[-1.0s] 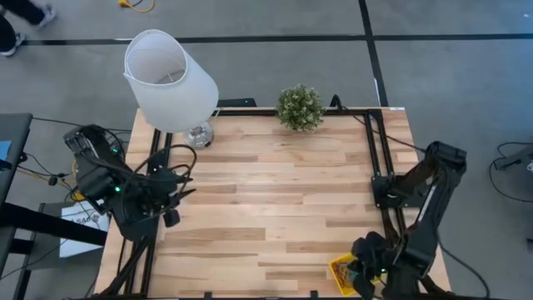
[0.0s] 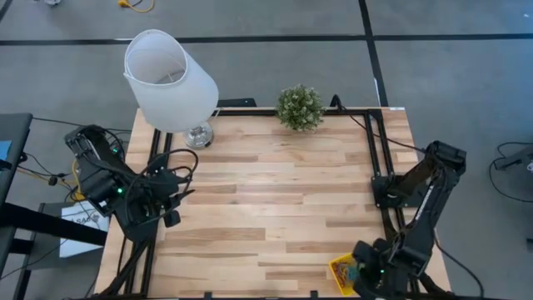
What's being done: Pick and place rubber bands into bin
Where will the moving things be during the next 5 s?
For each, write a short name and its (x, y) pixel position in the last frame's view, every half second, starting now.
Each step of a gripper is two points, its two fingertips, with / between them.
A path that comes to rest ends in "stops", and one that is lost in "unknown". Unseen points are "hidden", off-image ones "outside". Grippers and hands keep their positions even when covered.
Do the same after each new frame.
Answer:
robot's left gripper: (193, 181)/(195, 189) (180, 163)/(182, 171) (184, 185)/(185, 193) (202, 230)/(198, 239) (207, 179)/(205, 188) (199, 183)/(197, 190) (204, 187)/(202, 194) stops
robot's right gripper: (358, 278)/(360, 274) (330, 221)/(331, 216) (321, 223)/(319, 218) (328, 198)/(327, 193) (332, 190)/(332, 186) (336, 188)/(335, 184) stops

